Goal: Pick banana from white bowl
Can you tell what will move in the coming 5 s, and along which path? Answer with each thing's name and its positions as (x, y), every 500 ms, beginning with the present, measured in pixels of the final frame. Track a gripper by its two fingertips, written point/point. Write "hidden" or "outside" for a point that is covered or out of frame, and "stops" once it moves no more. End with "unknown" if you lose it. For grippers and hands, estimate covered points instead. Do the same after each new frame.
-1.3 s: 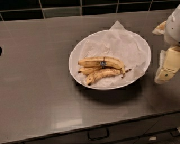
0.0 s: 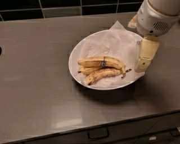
robot gripper: (138, 71)/(129, 26) (130, 69)/(120, 30) (122, 68)/(112, 34) (116, 68)/(106, 37) (114, 69)/(104, 39) (113, 70)/(105, 43) (112, 71)/(105, 49) (112, 72)/(104, 51) (111, 73)/(104, 52) (110, 74)/(104, 54) (110, 75)/(103, 56)

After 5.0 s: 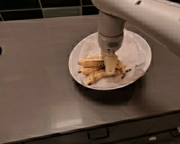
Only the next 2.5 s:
banana with blue sticker: (103, 63) (103, 64) (103, 65) (107, 64) (111, 63) (113, 62)
robot gripper: (110, 75)/(103, 56) (109, 72)/(104, 58) (108, 69)/(104, 60) (111, 68)/(107, 58) (114, 66)/(110, 56) (116, 65)/(111, 54)

